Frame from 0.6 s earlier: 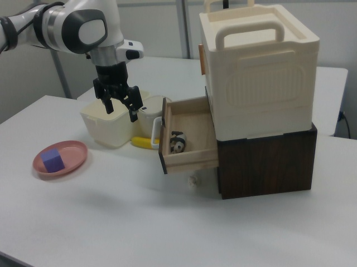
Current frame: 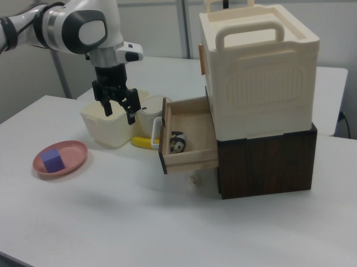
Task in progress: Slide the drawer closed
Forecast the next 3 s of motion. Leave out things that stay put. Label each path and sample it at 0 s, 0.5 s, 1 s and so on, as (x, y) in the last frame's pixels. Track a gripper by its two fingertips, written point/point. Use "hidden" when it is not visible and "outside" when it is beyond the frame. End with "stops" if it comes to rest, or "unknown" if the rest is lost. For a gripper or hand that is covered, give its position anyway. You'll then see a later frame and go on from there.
wooden drawer with white handle: (190, 134) (190, 134) (198, 133) (213, 131) (228, 129) (237, 128) (237, 128)
gripper: (132, 123)/(111, 116) (119, 134)/(113, 129) (134, 154)/(133, 150) (175, 142)/(174, 138) (200, 140)/(199, 135) (165, 143)/(158, 135) (131, 118)/(109, 112)

